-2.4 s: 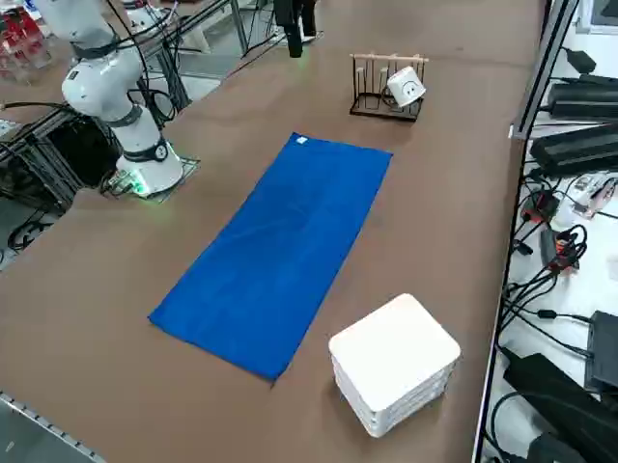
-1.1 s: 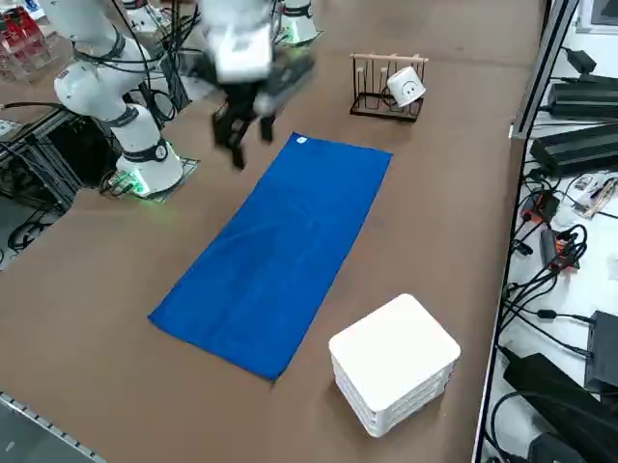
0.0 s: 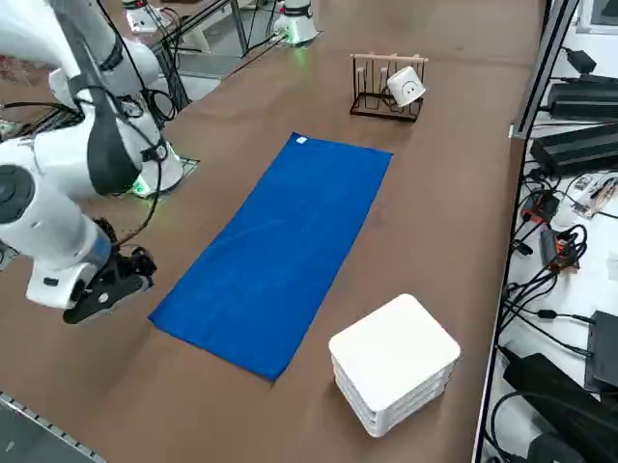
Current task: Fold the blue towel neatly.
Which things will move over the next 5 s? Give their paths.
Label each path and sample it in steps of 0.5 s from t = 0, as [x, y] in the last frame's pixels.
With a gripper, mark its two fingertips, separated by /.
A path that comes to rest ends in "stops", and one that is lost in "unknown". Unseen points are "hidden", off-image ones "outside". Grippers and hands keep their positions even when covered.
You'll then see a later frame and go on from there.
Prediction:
blue towel: [276, 254] [276, 254] [276, 254] [276, 254] [276, 254] [276, 254] [276, 254] [276, 254] [279, 253] [282, 251] [289, 243]
gripper: [114, 301]/[149, 283] [119, 304]/[147, 293] [126, 315]/[152, 306] [135, 317]/[161, 308] [133, 322]/[160, 313] [133, 322]/[160, 314] [136, 321]/[160, 315] [147, 319]/[155, 317] [153, 312]/[154, 312] [173, 295]/[174, 295] [212, 238]/[213, 237]

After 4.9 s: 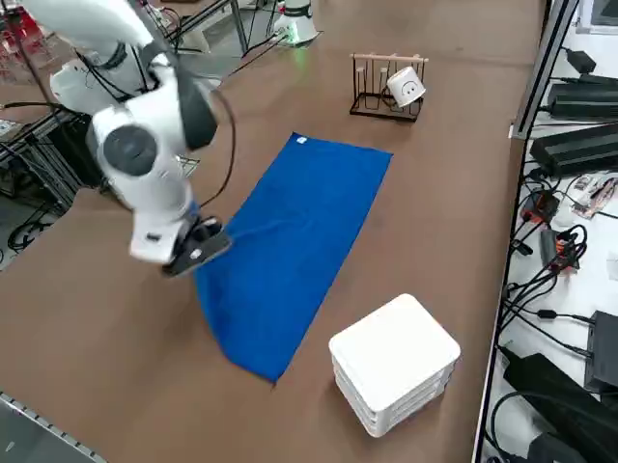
blue towel: [285, 250] [300, 224] [307, 205] [312, 195] [317, 187] [318, 183] stops
gripper: [200, 257]/[201, 256] [241, 185]/[241, 185] [267, 144]/[268, 144] [287, 118]/[287, 118] [300, 109]/[300, 108] [307, 106]/[307, 106] [302, 103]/[302, 103] [298, 103]/[298, 102] [298, 113]/[302, 108] [307, 106]/[318, 92] [335, 105]/[350, 92]

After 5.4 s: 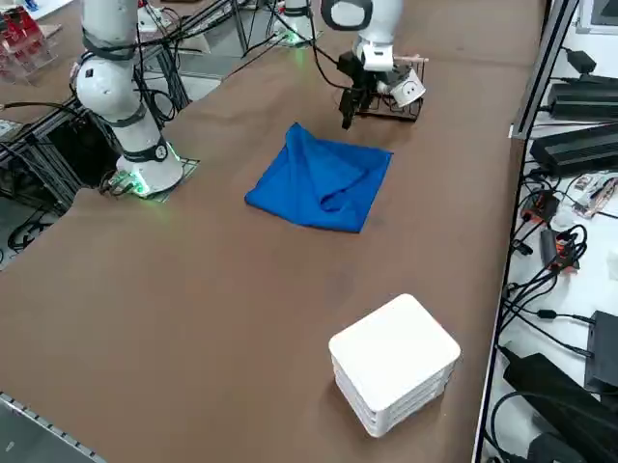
gripper: [345, 128]/[363, 117] [352, 157]/[374, 152] [354, 166]/[373, 166] [349, 174]/[369, 176] [348, 172]/[367, 175] [349, 171]/[368, 174] [351, 171]/[370, 173] [352, 171]/[372, 173] [355, 170]/[375, 172] [353, 170]/[372, 173] [354, 172]/[370, 174]

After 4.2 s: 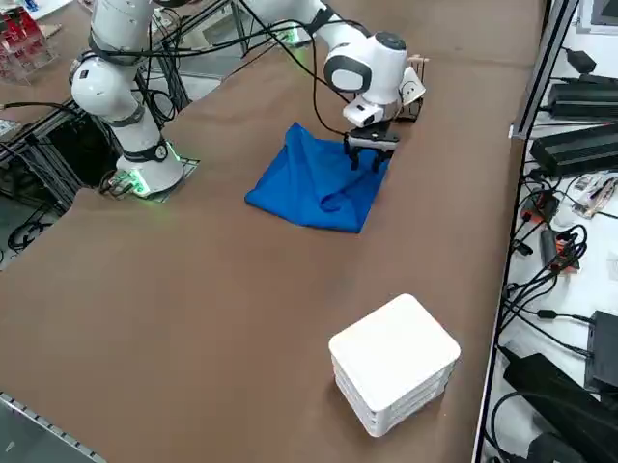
gripper: [354, 170]/[374, 172] [353, 171]/[371, 173] [357, 172]/[368, 174] [361, 173]/[364, 173] [364, 172]/[364, 172] [365, 170]/[366, 170] [368, 155]/[369, 155] [379, 141]/[380, 140] [379, 133]/[379, 133] [387, 129]/[388, 128] [396, 128]/[397, 128]

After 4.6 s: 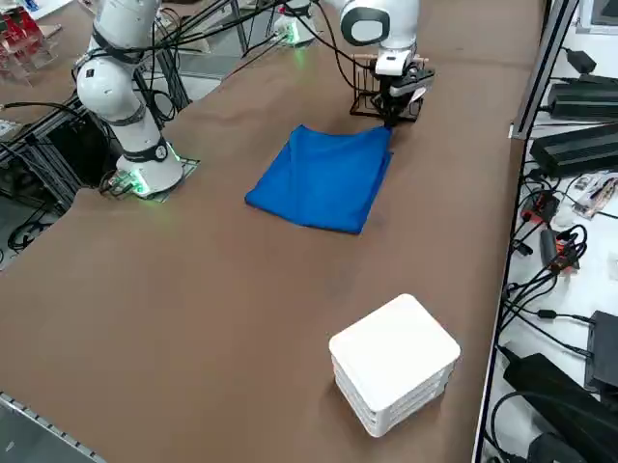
gripper: [390, 128]/[391, 128] [397, 129]/[398, 129] [402, 130]/[402, 130] [403, 130]/[404, 130] [404, 132]/[406, 131] [401, 131]/[419, 122] [397, 111]/[420, 100] [388, 83]/[410, 72] [372, 78]/[395, 64] [345, 86]/[364, 67] [325, 61]/[347, 39]

